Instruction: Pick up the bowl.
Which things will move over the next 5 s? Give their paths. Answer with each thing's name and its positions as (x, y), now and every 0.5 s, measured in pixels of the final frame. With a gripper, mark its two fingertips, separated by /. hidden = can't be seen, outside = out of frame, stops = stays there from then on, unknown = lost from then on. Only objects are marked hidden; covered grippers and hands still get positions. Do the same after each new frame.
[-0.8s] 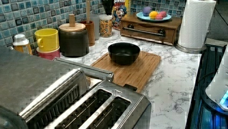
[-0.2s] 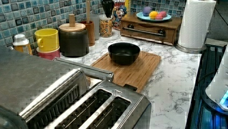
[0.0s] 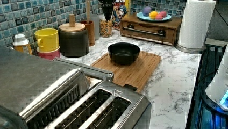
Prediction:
black bowl: (124, 54) (124, 54) (124, 54) (124, 54) (124, 54) (124, 54) (124, 54) (124, 53) (124, 52) (124, 51) (123, 45)
robot gripper: (107, 21)/(109, 20) (121, 29)/(127, 27) (131, 33)/(139, 32) (133, 33)/(141, 32) (129, 39)/(137, 38) (131, 45)/(139, 44) (133, 49)/(140, 48) (135, 50)/(139, 50) (136, 49)/(138, 48) (136, 47)/(138, 46) (135, 41)/(137, 40)

